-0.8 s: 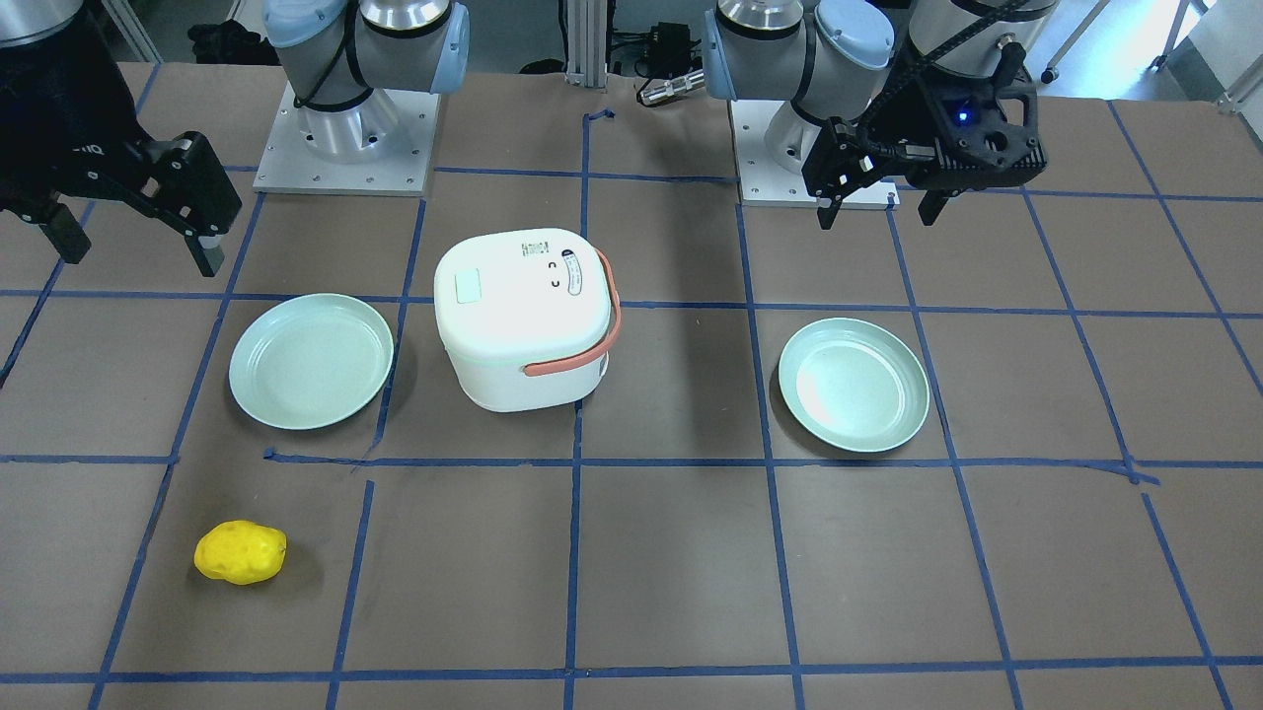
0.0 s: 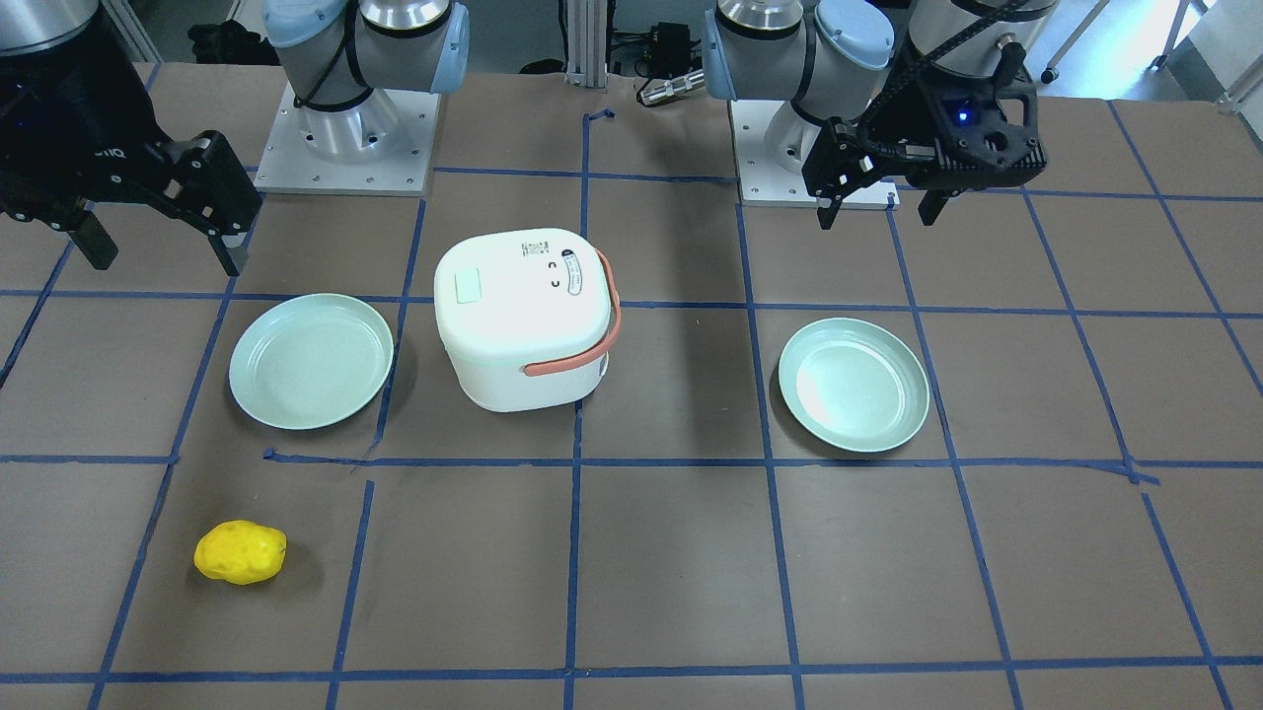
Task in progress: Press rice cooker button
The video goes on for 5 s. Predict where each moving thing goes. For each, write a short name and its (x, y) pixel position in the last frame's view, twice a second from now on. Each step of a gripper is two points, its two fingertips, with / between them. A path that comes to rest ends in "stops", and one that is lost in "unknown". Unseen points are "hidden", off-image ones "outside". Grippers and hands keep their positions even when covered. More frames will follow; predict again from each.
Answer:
robot's right gripper: (232, 269)/(111, 260) (232, 270)/(111, 261) (280, 273)/(169, 268) (378, 260)/(342, 260) (429, 259)/(429, 259) (456, 269)/(456, 269) (462, 274)/(462, 274) (461, 282)/(436, 283) (391, 287)/(293, 286) (326, 289)/(214, 285) (321, 290)/(208, 285)

